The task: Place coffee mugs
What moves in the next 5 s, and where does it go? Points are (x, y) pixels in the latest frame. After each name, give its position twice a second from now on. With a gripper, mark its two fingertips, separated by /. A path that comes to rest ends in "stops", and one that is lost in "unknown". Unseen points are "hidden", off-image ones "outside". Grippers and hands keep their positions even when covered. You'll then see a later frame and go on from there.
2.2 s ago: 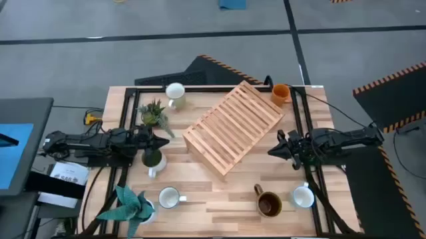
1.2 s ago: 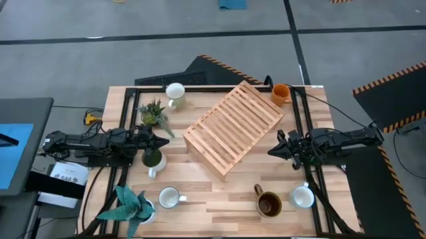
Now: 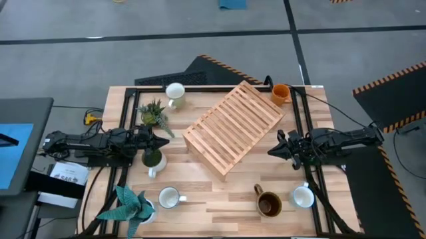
pale green mug with white interior: (176, 96) (176, 96) (176, 96) (176, 96) (176, 96) (176, 96) (176, 96) (176, 96) (176, 96) (185, 90) (191, 99)
robot's left gripper: (169, 142)/(169, 142) (169, 142)/(169, 142) (169, 142)/(169, 142) (169, 142)/(169, 142) (167, 130)/(167, 130) (164, 111)/(165, 111) (174, 94)/(179, 98) (177, 93)/(181, 98) (177, 97)/(181, 101) (182, 95)/(182, 95) (197, 104)/(198, 104)

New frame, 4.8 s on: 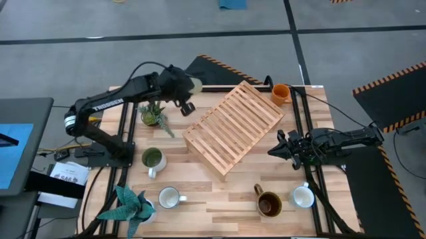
pale green mug with white interior: (190, 86) (192, 118) (196, 135) (196, 130) (195, 127) stops
robot's left gripper: (193, 93)/(194, 94) (189, 127)/(189, 127) (194, 142)/(194, 143) (195, 136)/(195, 137) (196, 131)/(196, 134) (196, 131)/(196, 135) (196, 127)/(196, 136) (197, 121)/(198, 131) (189, 112)/(191, 124) (174, 131)/(174, 143) (172, 136)/(172, 147)
robot's right gripper: (268, 154)/(268, 153) (268, 154)/(268, 153) (268, 154)/(268, 153) (268, 154)/(268, 153) (268, 154)/(268, 153) (268, 154)/(268, 153) (268, 154)/(268, 153) (268, 154)/(268, 153) (268, 154)/(268, 153) (268, 154)/(268, 153) (278, 139)/(277, 138)

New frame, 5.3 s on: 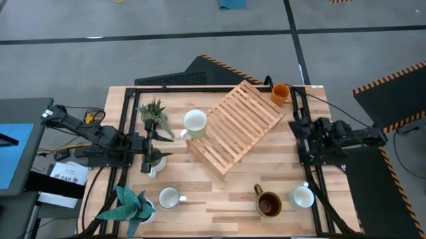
orange mug: (280, 95) (280, 95) (280, 95) (280, 95) (280, 95) (280, 95) (279, 92) (278, 86) (273, 78) (250, 90) (232, 141)
robot's right gripper: (289, 120)/(289, 119) (288, 85)/(289, 85) (289, 87)/(295, 89) (285, 88)/(292, 91) (283, 92)/(288, 96) (284, 94)/(286, 95) (285, 94)/(286, 95) (289, 87)/(290, 87) (283, 77)/(283, 78) (261, 87)/(262, 86) (237, 133)/(238, 132)

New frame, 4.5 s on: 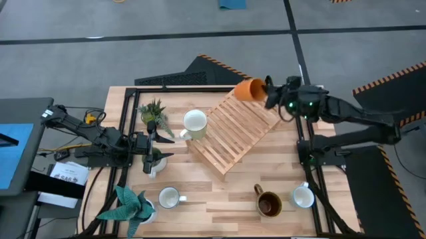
orange mug: (250, 90) (232, 141) (224, 161) (222, 150) (220, 150) stops
robot's right gripper: (261, 87)/(262, 86) (237, 133)/(238, 132) (226, 149)/(226, 148) (224, 138)/(225, 137) (223, 139)/(223, 138) (221, 140)/(222, 138) (222, 133)/(226, 127) (247, 140)/(252, 130) (265, 147)/(272, 138) (267, 166)/(269, 157) (260, 184)/(261, 175)

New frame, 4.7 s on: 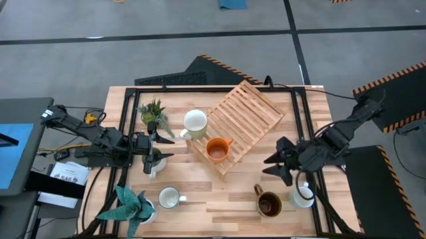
olive brown mug: (268, 203) (268, 203) (268, 203) (268, 203) (268, 203) (268, 203) (260, 166) (251, 129) (241, 102) (233, 105) (226, 111)
robot's right gripper: (263, 172)/(264, 163) (265, 194)/(268, 186) (266, 193)/(270, 185) (267, 197)/(272, 189) (268, 200)/(272, 191) (270, 200)/(270, 198) (256, 188)/(255, 186) (248, 108)/(249, 106) (251, 97)/(252, 96) (242, 101)/(243, 100) (234, 107)/(235, 106)

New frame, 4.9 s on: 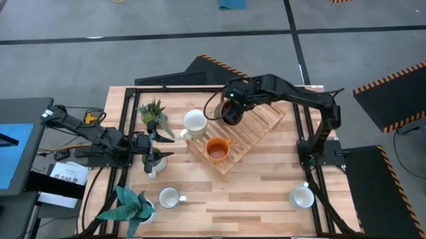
olive brown mug: (227, 111) (224, 110) (221, 109) stops
robot's right gripper: (234, 107)/(236, 105) (230, 109)/(233, 105) (229, 108)/(232, 105) (224, 103)/(228, 100) (225, 103)/(228, 100) (225, 103)/(228, 99) (241, 93)/(244, 89) (271, 109)/(275, 105) (273, 117)/(277, 113) (267, 129)/(270, 125) (276, 181)/(278, 177)

